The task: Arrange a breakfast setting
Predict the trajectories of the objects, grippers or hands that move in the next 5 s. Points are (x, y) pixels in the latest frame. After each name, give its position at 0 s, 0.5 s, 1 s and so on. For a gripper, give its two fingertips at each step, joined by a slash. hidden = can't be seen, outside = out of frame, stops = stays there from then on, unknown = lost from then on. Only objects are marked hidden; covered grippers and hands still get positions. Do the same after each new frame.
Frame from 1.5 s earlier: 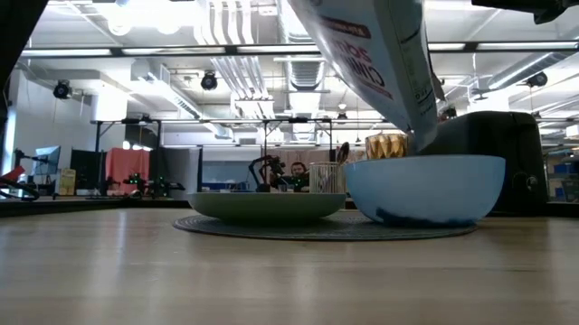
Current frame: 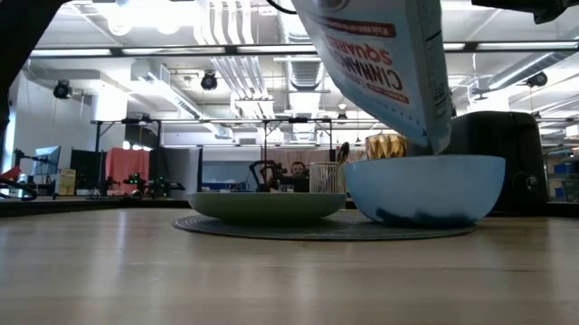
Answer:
light blue cereal bag: (364, 29) (354, 30) (344, 32) (344, 32) (344, 32) (344, 31) (343, 26) (342, 23) (321, 16) (260, 23) (202, 49)
robot's left gripper: outside outside outside outside outside outside outside outside outside outside (146, 17)/(151, 8)

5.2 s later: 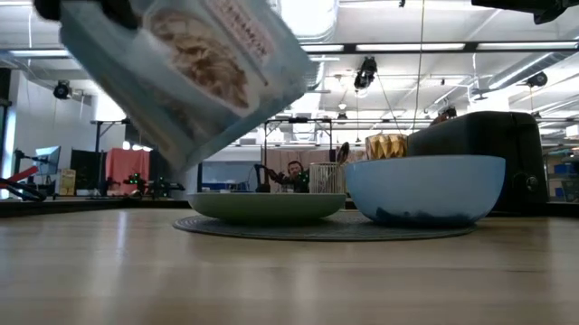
light blue cereal bag: (185, 60) (176, 82) (167, 97) (164, 108) (165, 118) (167, 117) (170, 120) (174, 122) (176, 122) stops
robot's left gripper: (133, 40)/(138, 32) (121, 69)/(126, 63) (123, 84)/(128, 80) (116, 128)/(122, 126) (121, 142)/(127, 142) (126, 174)/(133, 174) (134, 182)/(140, 182) (128, 191)/(143, 190) (122, 196)/(145, 196) (124, 191)/(148, 191) (132, 166)/(152, 165)

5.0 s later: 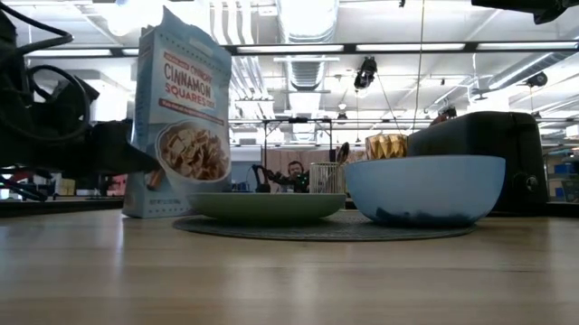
light blue cereal bag: (179, 121) (177, 121) (175, 122) (173, 122) (171, 124) (159, 128) (141, 133) (130, 133) (121, 134) stops
robot's left gripper: (132, 166)/(152, 165) (133, 156)/(154, 152) (130, 160)/(150, 154) (140, 160)/(143, 159) (140, 159)/(143, 158) (137, 165)/(139, 164) (113, 167)/(115, 166) (93, 167)/(96, 167) (92, 170)/(98, 169) (77, 194)/(104, 192) (80, 216)/(110, 216)

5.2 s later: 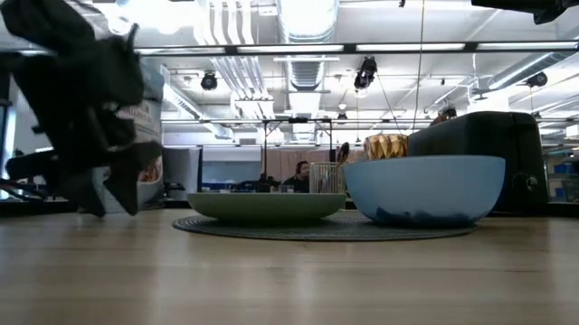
robot's left gripper: (99, 216)/(127, 215) (159, 123)/(174, 114) (201, 27)/(210, 8) (201, 28)/(212, 4) (201, 30)/(206, 11) (187, 61)/(202, 44) (185, 55)/(191, 29) (174, 62)/(175, 40) (164, 62)/(160, 39) (165, 57)/(159, 34) (170, 40)/(163, 17)
robot's right gripper: outside outside outside outside outside outside outside (478, 7)/(479, 12) (474, 9)/(478, 18) (458, 19)/(467, 32) (435, 44)/(446, 53)

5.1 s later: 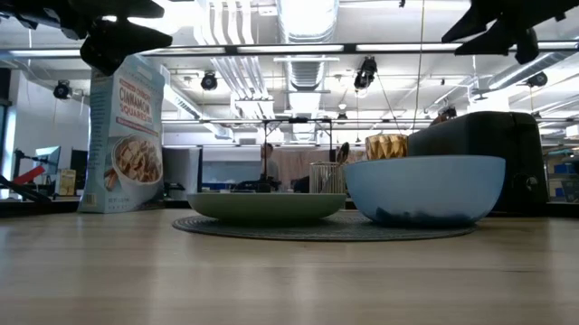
slice of toast: (441, 137) (441, 137) (441, 137) (441, 137) (441, 137) (441, 137) (441, 136) (442, 134) (438, 136) (433, 124) (405, 89)
robot's left gripper: (170, 40)/(163, 17) (170, 41)/(163, 17) (169, 45)/(163, 23) (167, 47)/(161, 26) (167, 48)/(160, 27) stops
robot's right gripper: (433, 51)/(444, 59) (421, 73)/(433, 80) (428, 80)/(442, 84) (437, 79)/(452, 79) (432, 97)/(447, 96) (432, 117)/(447, 115) (432, 129)/(441, 127) (435, 121)/(440, 120) (434, 124)/(441, 122) (432, 110)/(433, 110) (415, 69)/(415, 69)

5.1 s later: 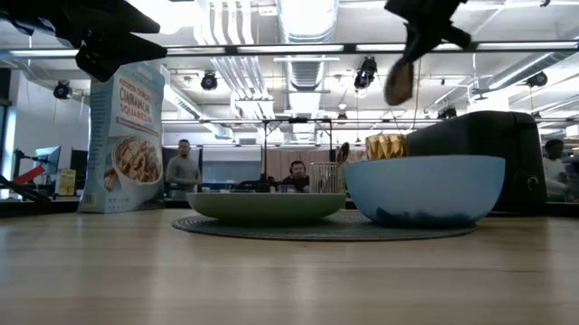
slice of toast: (399, 82) (328, 88) (288, 117) (285, 158) (282, 168) hidden hidden hidden hidden hidden hidden
robot's right gripper: (405, 65)/(405, 65) (340, 66)/(340, 67) (301, 90)/(301, 91) (295, 131)/(295, 131) (292, 145)/(293, 144) (286, 133)/(287, 133) (302, 79)/(308, 83) (328, 114)/(335, 116) (345, 126)/(343, 121) (346, 135)/(343, 130) (348, 152)/(345, 147)

